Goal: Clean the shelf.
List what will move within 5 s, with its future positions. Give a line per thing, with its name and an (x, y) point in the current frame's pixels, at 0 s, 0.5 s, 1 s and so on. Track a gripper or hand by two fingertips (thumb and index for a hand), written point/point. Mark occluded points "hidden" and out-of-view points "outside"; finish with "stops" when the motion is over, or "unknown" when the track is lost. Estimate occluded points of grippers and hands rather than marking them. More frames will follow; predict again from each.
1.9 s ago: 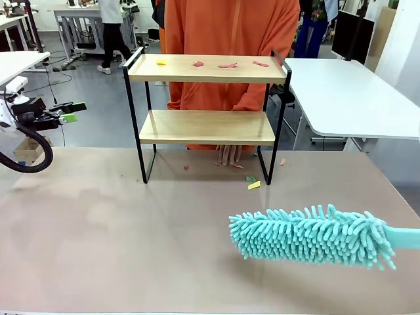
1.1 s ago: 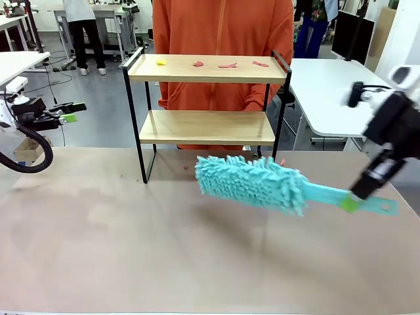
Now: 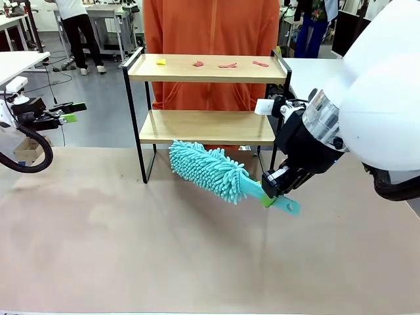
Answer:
turquoise microfiber duster: (227, 177) (203, 186) (189, 176) (179, 175) (171, 176) (167, 177) (169, 177) (191, 182) (219, 185) (248, 189) (266, 190)
robot's right gripper: (268, 203)/(263, 204) (232, 212)/(227, 213) (197, 202)/(193, 202) (183, 186)/(179, 185) (166, 193)/(161, 192) (164, 197)/(159, 196) (167, 197)/(162, 197) (188, 206)/(184, 205) (217, 209)/(213, 208) (248, 221)/(243, 220) (281, 219)/(276, 219)

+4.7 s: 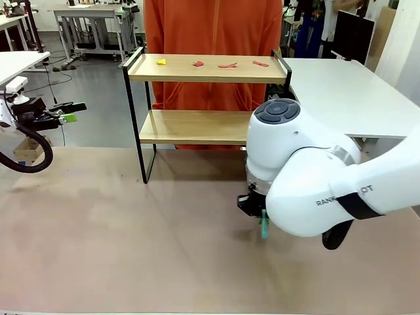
turquoise microfiber duster: (259, 192) (266, 190) (266, 189) (266, 175) (249, 169) (251, 175) (288, 203) (300, 220) (313, 236) (325, 253) (335, 265)
robot's right gripper: (264, 223)/(260, 223) (278, 221)/(273, 220) (275, 221)/(270, 220) (278, 200)/(273, 200) (268, 190)/(263, 190) (288, 188)/(284, 190) (360, 225)/(357, 228) outside outside outside outside

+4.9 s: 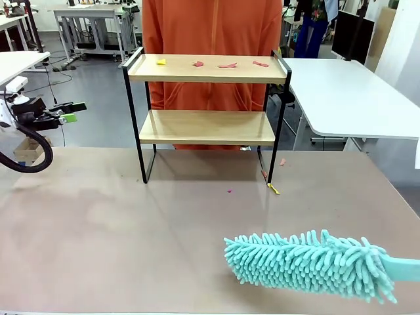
turquoise microfiber duster: (335, 266) (335, 264) (335, 262) (335, 262) (333, 259) (307, 225) (228, 140) (158, 76) (154, 71) (152, 60) (142, 30)
hand on the left: outside outside (191, 38)/(186, 48) (191, 46)/(186, 56) (191, 47)/(186, 56) (191, 46)/(186, 56) (192, 44)/(185, 54) outside outside outside outside
robot's right gripper: outside outside outside outside outside (409, 247)/(407, 252) (282, 165)/(277, 166) (192, 114)/(185, 113) (187, 118)/(180, 117) (184, 100)/(176, 99) (156, 50)/(148, 49)

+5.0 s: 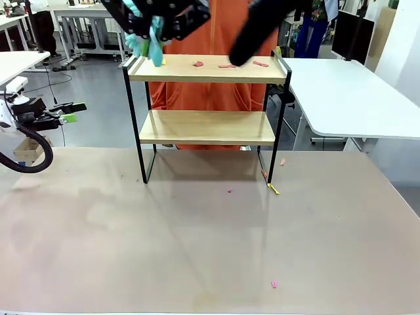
turquoise microfiber duster: (142, 30) (141, 43) (134, 44) (134, 41) (140, 47) (142, 51) (150, 51) (191, 49) (236, 53) (280, 54) (286, 48)
red paper scrap: (198, 64) hidden (198, 64) (198, 64) (198, 64) (198, 64) (199, 64) (208, 64) hidden hidden (301, 179)
red paper strip: (228, 66) (228, 66) (228, 66) (228, 66) (228, 66) (228, 66) (228, 66) (229, 66) hidden hidden (250, 121)
red paper strip: (261, 64) (261, 64) (261, 64) (261, 64) (261, 64) (261, 64) (261, 64) (261, 64) hidden hidden (292, 165)
robot's right gripper: (156, 50)/(148, 49) (145, 56)/(138, 55) (129, 54)/(123, 53) (129, 57)/(123, 56) (136, 68)/(130, 67) (136, 73)/(131, 71) (140, 70)/(134, 69) (186, 64)/(180, 62) (238, 72)/(232, 71) (292, 77)/(286, 76) (310, 61)/(303, 60)

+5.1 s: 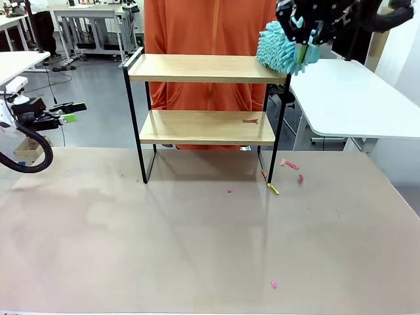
turquoise microfiber duster: (287, 47) (277, 36) (268, 24) (229, 68) (240, 143) (291, 190) (318, 206) (322, 210) (321, 209) (314, 199) (291, 170)
robot's right gripper: (309, 61)/(302, 61) (303, 52)/(296, 52) (306, 33)/(299, 33) (269, 72)/(264, 73) (304, 147)/(301, 150) (374, 186)/(374, 189) (408, 206)/(408, 209) (408, 205)/(408, 209) (408, 205)/(408, 209) (403, 199)/(404, 202) (370, 158)/(372, 161)

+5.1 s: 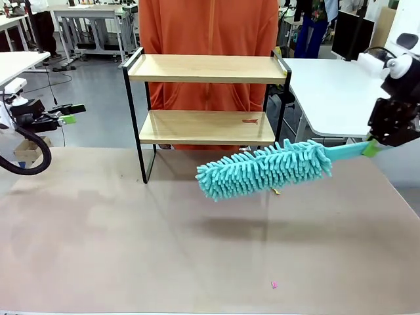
turquoise microfiber duster: (287, 165) (273, 149) (264, 139) stops
robot's left gripper: (76, 119)/(86, 107) (64, 132)/(74, 119) (74, 148)/(79, 134) (81, 157)/(84, 141) (84, 157)/(88, 141) (116, 151)/(120, 132) (154, 153)/(156, 134) (181, 160)/(185, 138) (201, 163)/(204, 141) (210, 164)/(213, 141) (219, 155)/(220, 149)
robot's right gripper: (364, 154)/(366, 157) (349, 135)/(352, 139) (338, 136)/(340, 139) stops

